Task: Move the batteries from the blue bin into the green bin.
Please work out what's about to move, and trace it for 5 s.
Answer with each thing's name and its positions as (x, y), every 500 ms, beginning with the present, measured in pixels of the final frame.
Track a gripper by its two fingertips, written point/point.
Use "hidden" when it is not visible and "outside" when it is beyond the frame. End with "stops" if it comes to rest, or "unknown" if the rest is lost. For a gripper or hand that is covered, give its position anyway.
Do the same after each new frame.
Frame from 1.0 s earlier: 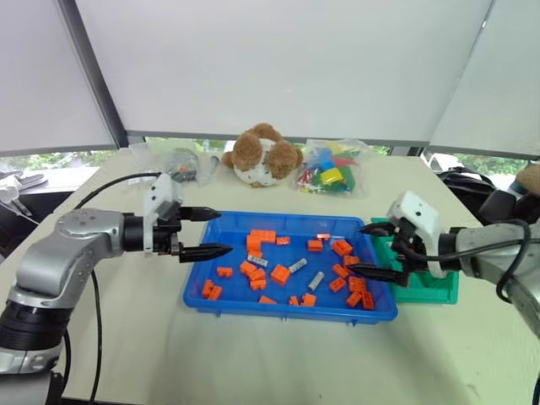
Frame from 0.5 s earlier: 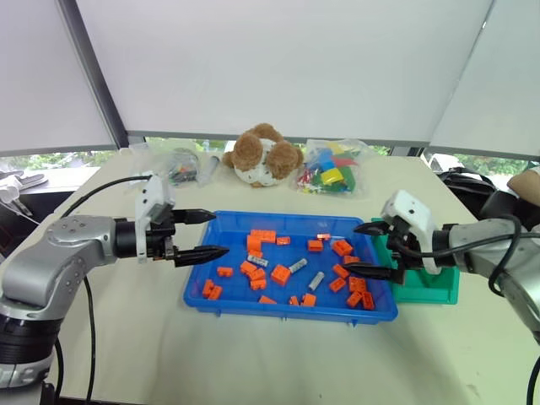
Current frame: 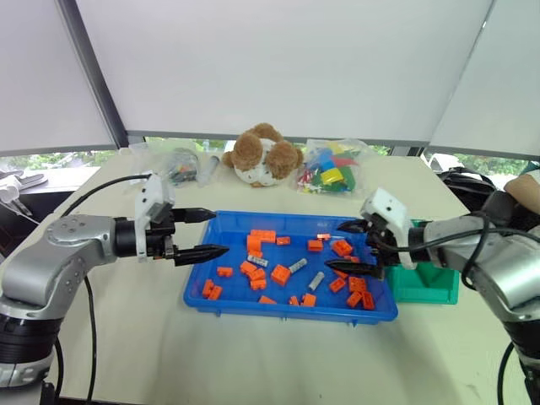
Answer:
grey battery: (257, 261) (256, 261) (255, 261) (255, 260) (258, 262) (346, 224) (406, 243) (394, 259) hidden hidden hidden
grey battery: (297, 266) (297, 266) hidden hidden hidden (294, 265) (290, 265) (290, 265) (290, 265) (293, 260) (323, 239)
right gripper: (336, 228)/(324, 263) (279, 230)/(265, 258) (267, 239)/(257, 262) (262, 248)/(256, 264) (261, 257)/(258, 267) (349, 222)/(345, 229) (407, 226)/(395, 240) (359, 226)/(343, 252) (293, 247)/(294, 278) (290, 249)/(292, 272) (321, 235)/(320, 243)

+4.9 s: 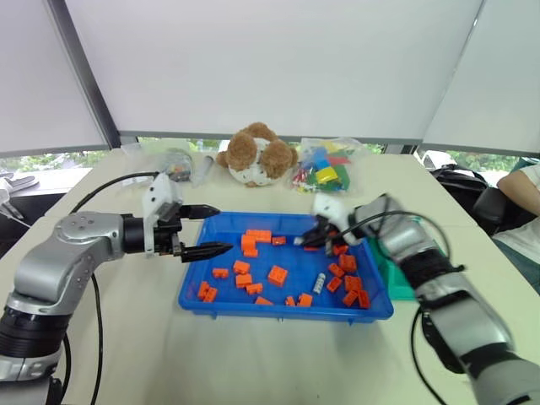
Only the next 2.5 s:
grey battery: (304, 240) (402, 231) (395, 246) hidden hidden hidden
grey battery: (319, 283) (316, 283) (321, 284) (320, 284) (312, 280) (304, 276)
right gripper: (301, 236)/(300, 245) (402, 229)/(397, 235) (394, 226)/(375, 252) (322, 259)/(332, 295) (313, 265)/(319, 287) (305, 271)/(306, 279)

